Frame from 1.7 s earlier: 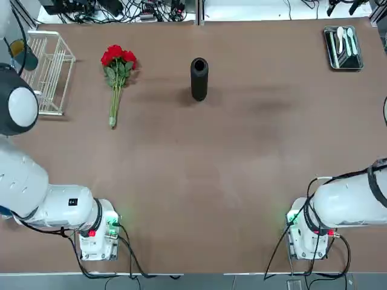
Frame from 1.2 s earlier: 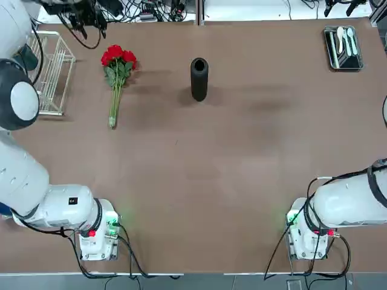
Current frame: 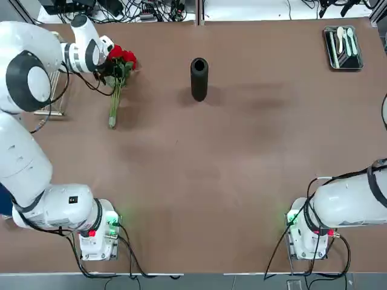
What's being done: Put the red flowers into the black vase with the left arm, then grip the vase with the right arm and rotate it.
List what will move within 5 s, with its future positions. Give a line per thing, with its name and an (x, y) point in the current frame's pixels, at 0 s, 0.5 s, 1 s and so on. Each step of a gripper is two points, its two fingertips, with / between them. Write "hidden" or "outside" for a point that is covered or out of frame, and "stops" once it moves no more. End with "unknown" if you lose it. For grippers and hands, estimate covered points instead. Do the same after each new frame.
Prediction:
red rose bouquet: (117, 79) (117, 79) (117, 79) (114, 73) (111, 67) (105, 51) (102, 23) (114, 8) (128, 0) hidden hidden
left gripper: (104, 85)/(120, 82) (106, 90)/(122, 88) (110, 94)/(122, 92) (110, 87)/(118, 86) (109, 80)/(115, 79) (106, 62)/(110, 61) (106, 33)/(110, 31) (117, 17)/(121, 15) outside outside outside

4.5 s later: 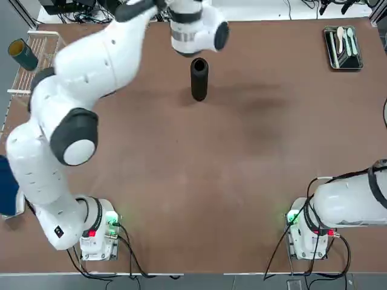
red rose bouquet: hidden hidden (185, 2) (188, 10) (190, 18) (193, 27) (196, 36) (196, 44) (197, 46) (198, 48) (195, 52)
left gripper: outside outside (186, 11)/(190, 9) (188, 20)/(192, 18) (190, 29)/(194, 27) (192, 38)/(196, 37) (194, 50)/(198, 48) (195, 59)/(198, 57) (194, 61)/(200, 58) (191, 63)/(203, 57) (190, 64)/(205, 56)
right gripper: (321, 15)/(343, 14) (320, 17)/(342, 16) (319, 19)/(342, 19) (319, 21)/(341, 20) (319, 22)/(340, 22) (318, 23)/(340, 23) stops

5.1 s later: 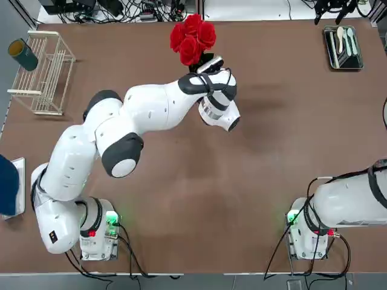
left gripper: (189, 64)/(206, 56) (189, 66)/(206, 57) (189, 66)/(206, 57) (189, 64)/(206, 56) (187, 64)/(204, 56) (188, 64)/(205, 55) (189, 64)/(205, 55) (191, 66)/(207, 57) (193, 69)/(209, 60) (195, 73)/(211, 63) (197, 77)/(213, 66)

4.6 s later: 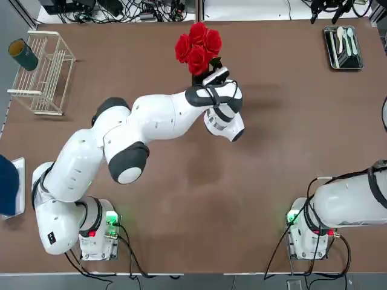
left gripper: (195, 73)/(211, 63) (198, 78)/(214, 66) (202, 81)/(218, 68) (206, 81)/(223, 66) (203, 55)/(221, 41) (188, 17)/(206, 4) outside outside outside outside outside
right gripper: (312, 24)/(333, 24) (312, 24)/(333, 24) (311, 24)/(333, 24) (310, 24)/(332, 24) (293, 20)/(313, 21) (262, 22)/(280, 24) (240, 34)/(256, 36) (220, 47)/(235, 48) (207, 51)/(220, 53) (206, 53)/(220, 56) (206, 56)/(220, 59)

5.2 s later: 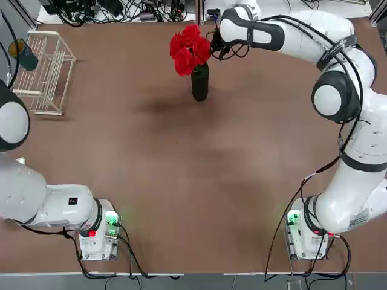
red rose bouquet: (192, 59) (192, 60) (192, 60) (192, 61) (192, 61) (193, 59) (194, 57) (196, 56) (198, 56) (201, 58) (203, 60)
black cylindrical vase: (200, 80) (200, 80) (200, 80) (200, 81) (200, 81) (200, 81) (202, 81) (203, 83) (206, 83) (209, 82) (212, 81)
right gripper: (206, 57)/(220, 60) (206, 57)/(220, 61) (205, 58)/(219, 62) (203, 61)/(219, 65) (201, 63)/(218, 68) (198, 64)/(216, 69) (197, 64)/(214, 71) (197, 64)/(213, 71) (198, 64)/(213, 71) (201, 64)/(216, 70) (204, 64)/(220, 69)

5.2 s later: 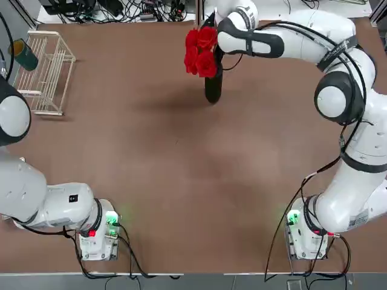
red rose bouquet: (204, 61) (207, 60) (210, 62) (210, 59) (211, 57) (212, 56) (213, 56) (214, 54) stops
black cylindrical vase: (213, 81) (215, 73) (216, 72) (217, 73) stops
right gripper: (206, 63)/(221, 69) (207, 57)/(223, 62) (208, 57)/(224, 62) (209, 57)/(225, 62) (210, 57)/(226, 62) (211, 57)/(228, 62) (209, 55)/(228, 60) (210, 52)/(230, 57) (211, 47)/(230, 52) (212, 42)/(231, 47) (224, 33)/(242, 39)

